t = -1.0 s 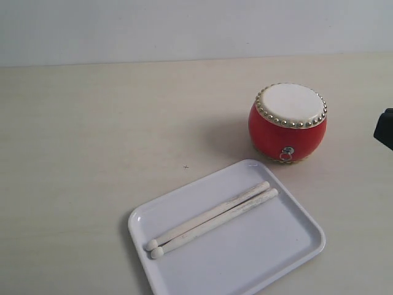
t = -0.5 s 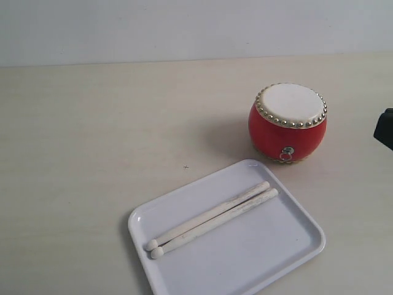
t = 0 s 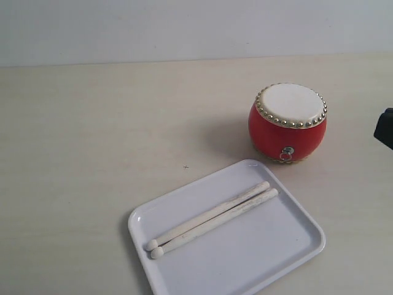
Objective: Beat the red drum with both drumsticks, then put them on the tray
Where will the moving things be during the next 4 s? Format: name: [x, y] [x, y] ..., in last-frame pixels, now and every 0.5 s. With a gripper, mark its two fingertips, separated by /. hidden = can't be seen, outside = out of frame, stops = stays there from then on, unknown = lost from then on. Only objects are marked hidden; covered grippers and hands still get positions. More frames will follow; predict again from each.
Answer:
robot's right gripper: [375, 120]/[375, 120] outside outside outside outside outside stops

